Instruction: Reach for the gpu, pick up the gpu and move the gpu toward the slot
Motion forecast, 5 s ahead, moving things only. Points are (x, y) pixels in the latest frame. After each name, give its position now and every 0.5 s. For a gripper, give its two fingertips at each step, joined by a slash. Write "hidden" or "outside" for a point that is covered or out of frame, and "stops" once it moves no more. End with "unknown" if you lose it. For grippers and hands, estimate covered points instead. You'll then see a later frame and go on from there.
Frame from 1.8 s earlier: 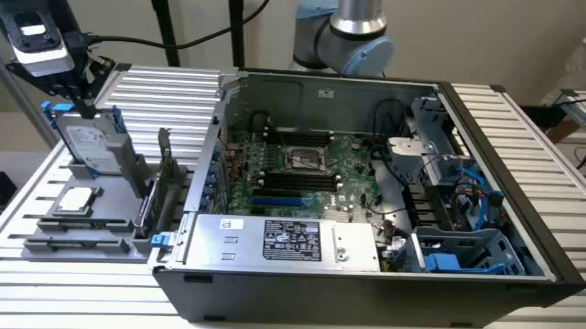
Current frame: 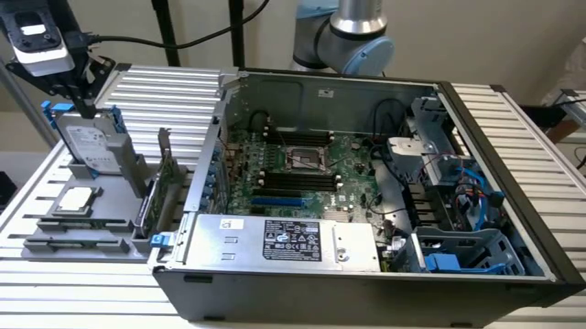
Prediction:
black two-finger gripper: (85, 117)/(92, 117) (94, 121)/(101, 121) (103, 125)/(110, 125) (113, 129)/(119, 128) (119, 135)/(126, 134) (123, 142)/(129, 141) (126, 149)/(132, 148) (129, 157)/(136, 156) (131, 160)/(138, 159) stops

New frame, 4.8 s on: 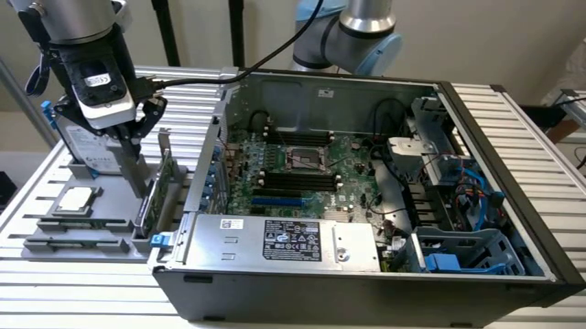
black two-finger gripper: (132, 161)/(138, 160) (132, 161)/(138, 160) (131, 161)/(140, 160) (128, 162)/(143, 161) (126, 163)/(147, 161) (124, 164)/(150, 162) (127, 169)/(153, 166) (130, 173)/(156, 170) (133, 177)/(159, 175) (136, 181)/(161, 179) (138, 184)/(163, 182)

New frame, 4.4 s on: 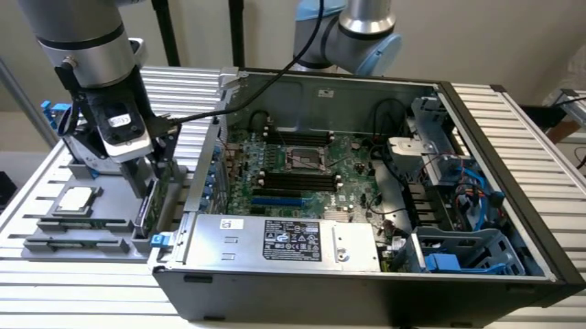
black two-finger gripper: (136, 180)/(161, 178) (137, 183)/(162, 181) (139, 186)/(164, 184) (141, 189)/(165, 187) (143, 192)/(166, 190) (145, 193)/(167, 191) (146, 194)/(167, 192) (148, 195)/(167, 193) (151, 195)/(164, 194) stops

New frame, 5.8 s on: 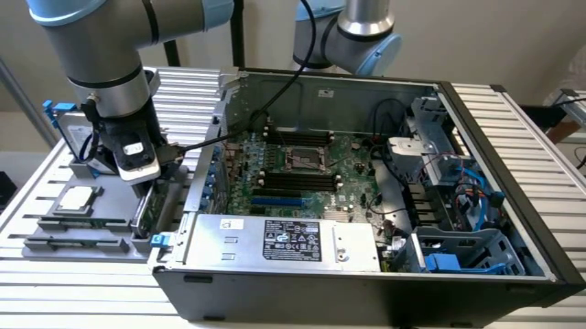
graphics card (GPU): (154, 191) (153, 190) (152, 188) (150, 186) (146, 179) (143, 172) (142, 164) (145, 155) (151, 145) (157, 135) (168, 126)
black two-finger gripper: (151, 196)/(161, 195) (150, 193)/(160, 192) (148, 190)/(159, 189) (146, 186)/(157, 186) (142, 179)/(154, 178) (138, 168)/(151, 168) (136, 157)/(150, 157) (139, 146)/(152, 146) (143, 133)/(158, 134) (149, 121)/(164, 122) (160, 108)/(177, 109)

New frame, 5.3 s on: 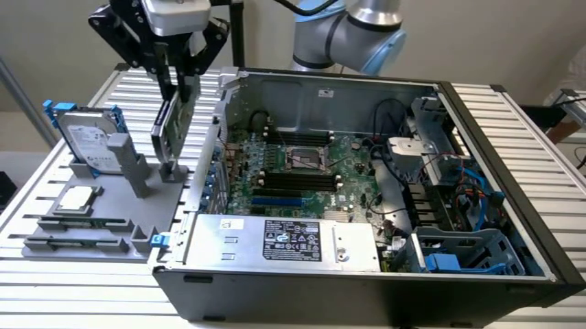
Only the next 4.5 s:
graphics card (GPU): (175, 120) (193, 113) (210, 110) (227, 108) (248, 110) (265, 113) (277, 115) (289, 118) (301, 121) (308, 122)
black two-finger gripper: (168, 100)/(185, 101) (186, 96)/(203, 98) (205, 96)/(222, 98) (224, 97)/(242, 99) (244, 99)/(261, 101) (260, 102)/(276, 104) (271, 105)/(288, 107) (282, 108)/(299, 110) (294, 111)/(310, 113) (300, 113)/(317, 115)

